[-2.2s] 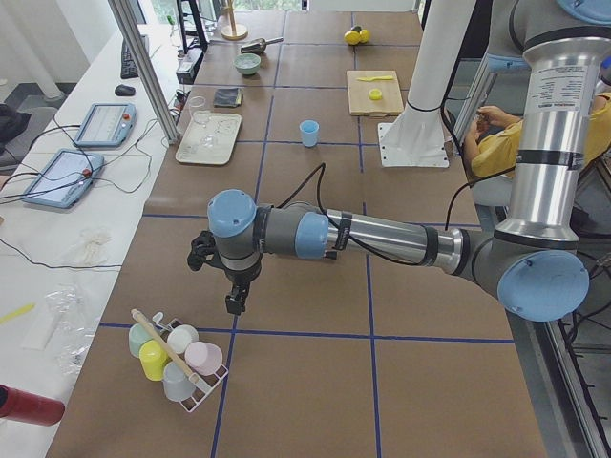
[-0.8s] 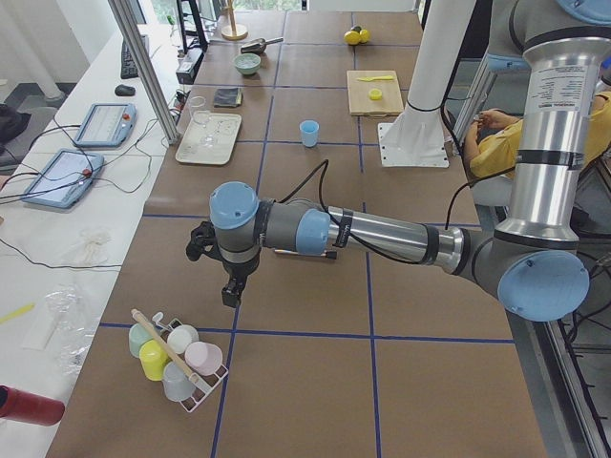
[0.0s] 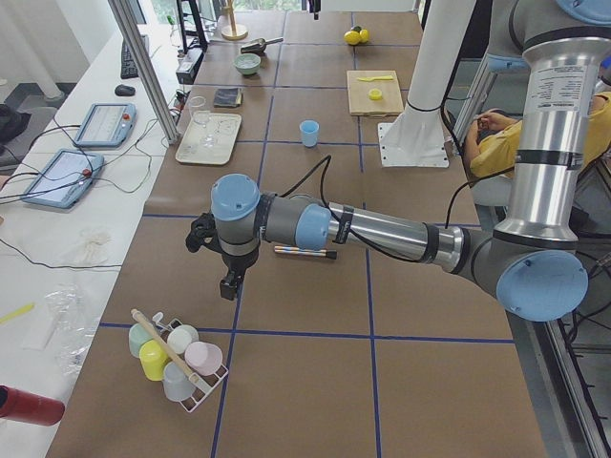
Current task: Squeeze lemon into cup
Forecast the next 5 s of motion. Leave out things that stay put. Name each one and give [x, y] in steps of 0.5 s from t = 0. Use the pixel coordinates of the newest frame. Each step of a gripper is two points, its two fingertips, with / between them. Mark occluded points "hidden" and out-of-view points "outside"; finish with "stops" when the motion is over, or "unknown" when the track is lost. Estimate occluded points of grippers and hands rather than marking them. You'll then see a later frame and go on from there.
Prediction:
robot's right gripper: [316, 22]/[312, 16] [325, 42]/[321, 36] [346, 67]/[342, 60] [365, 80]/[362, 72] [374, 87]/[373, 78] [377, 91]/[377, 82] [377, 94]/[378, 85] [377, 95]/[378, 86] stops

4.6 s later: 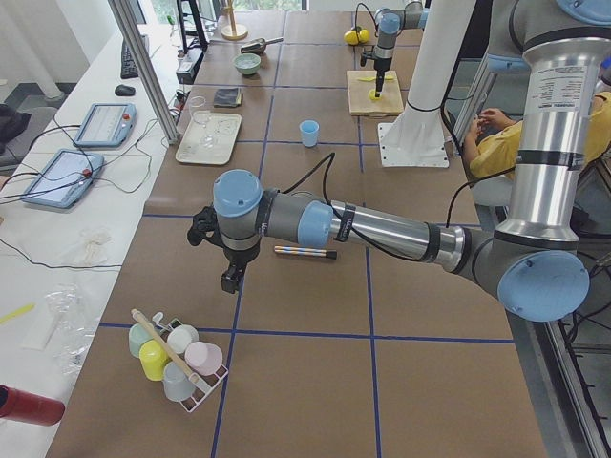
lemon slice: [375, 93] [375, 93] [375, 93] [375, 92] [374, 92] [372, 91] [371, 91] [364, 90] [344, 95] [325, 103] [318, 112]
robot's left gripper: [236, 288]/[252, 257] [242, 289]/[257, 259] [242, 289]/[258, 258] [243, 289]/[258, 259] [244, 290]/[259, 259] [245, 290]/[260, 259] [245, 290]/[261, 259] [247, 291]/[262, 260] [247, 292]/[262, 261] [247, 291]/[262, 260] [249, 287]/[265, 256]
robot's right gripper: [377, 98]/[378, 88] [376, 100]/[377, 90] [375, 100]/[376, 91] [374, 99]/[374, 92] [371, 97]/[372, 91] [371, 95]/[371, 91] [370, 92]/[371, 87] [365, 92]/[366, 88] [344, 102]/[347, 97] [315, 111]/[320, 107] [304, 125]/[309, 120]

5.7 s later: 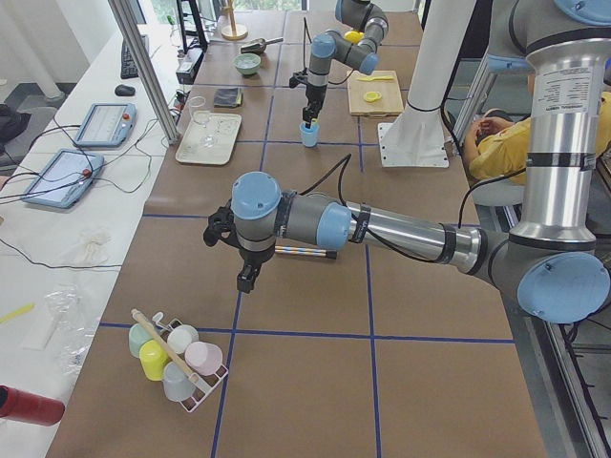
steel muddler with black tip: [305, 252] [305, 252] [305, 252] [305, 252] [305, 252] [305, 252] [305, 252] [305, 252] [305, 252] [305, 248] [305, 234]
robot's left gripper: [250, 286]/[265, 256] [249, 287]/[265, 256] [248, 281]/[261, 250] [259, 258]/[268, 230] [278, 252]/[285, 228] [285, 264]/[290, 241] [289, 261]/[293, 241] [290, 262]/[294, 245] [290, 261]/[294, 247] [291, 260]/[294, 248] [293, 255]/[295, 248]
robot's right gripper: [309, 130]/[314, 123] [309, 130]/[315, 122] [312, 117]/[320, 108] [312, 95]/[317, 85] [308, 80]/[310, 69] [308, 77]/[310, 66] stops

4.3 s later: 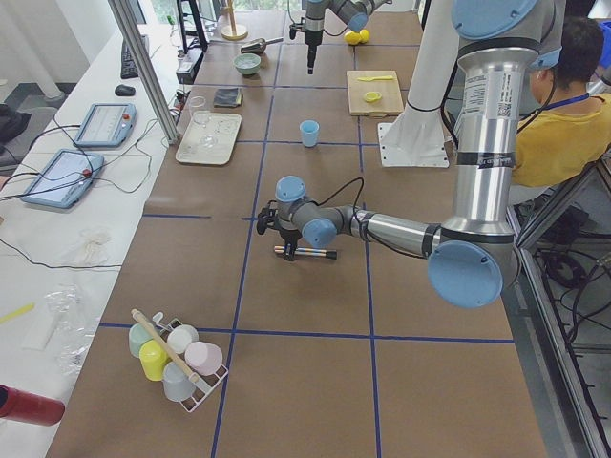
steel muddler with black tip: [305, 252] [305, 239] [305, 225] [301, 174] [298, 128] [296, 91] [302, 91] [305, 84] [306, 78] [306, 85] [306, 92]
robot's left gripper: [290, 261]/[294, 248] [292, 258]/[295, 250] [291, 235]/[294, 228] [290, 180]/[292, 173] [287, 119]/[290, 113] [284, 88]/[288, 83] [292, 88]/[295, 82] [296, 84]/[299, 79] [297, 70]/[301, 65] [300, 79]/[303, 75] [297, 88]/[300, 84]
robot's right gripper: [310, 76]/[312, 66] [310, 74]/[311, 65] [309, 72]/[311, 63] [307, 69]/[309, 60] [303, 62]/[306, 53] [302, 52]/[303, 44] [302, 44]/[303, 36] [302, 41]/[303, 32] stops

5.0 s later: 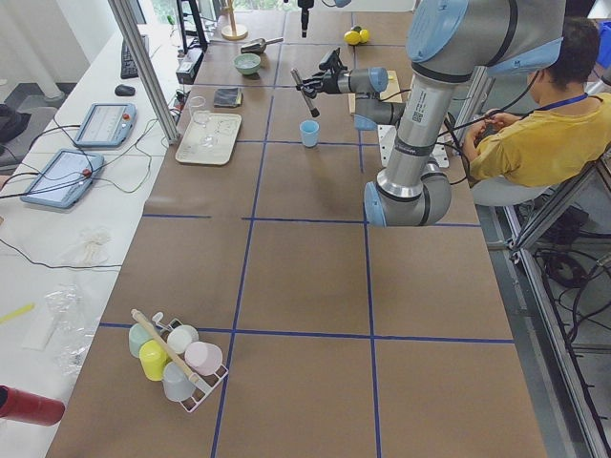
steel muddler with black tip: [305, 93] [302, 100] [298, 108] [298, 110] [299, 113] [295, 102] [291, 87] [287, 126] [285, 170] [288, 195] [292, 220]
robot's left gripper: [296, 88]/[299, 84] [291, 95]/[294, 91] [290, 104]/[293, 100] [289, 111]/[293, 107] [290, 111]/[293, 107] [290, 88]/[294, 85] [281, 76]/[286, 74] [273, 121]/[278, 118] [272, 175]/[275, 170] [277, 214]/[280, 208] [281, 233]/[282, 228]

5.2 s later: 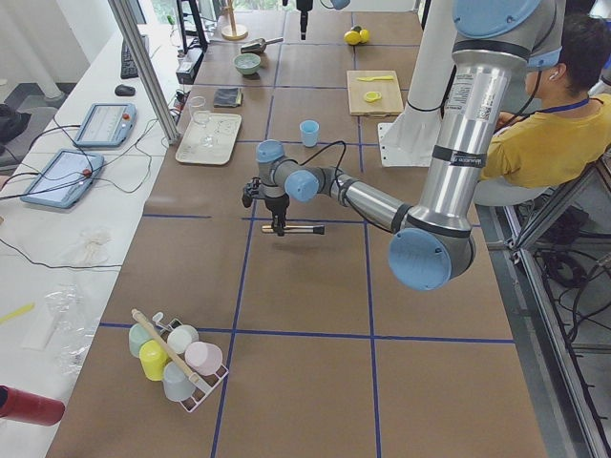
robot's left gripper: [281, 236]/[282, 230] [282, 242]/[283, 236] [282, 243]/[283, 237] [281, 239]/[284, 223] [270, 225]/[277, 204] [259, 226]/[269, 201] [254, 255]/[269, 229] [253, 288]/[269, 260] [269, 316]/[280, 284] [274, 321]/[284, 289] [285, 320]/[291, 286]
robot's right gripper: [303, 41]/[304, 33] [303, 41]/[304, 33] [303, 41]/[304, 33] [304, 42]/[304, 34] [299, 34]/[300, 26] [303, 22]/[302, 14] [300, 19]/[300, 13] [300, 13]/[301, 7] stops

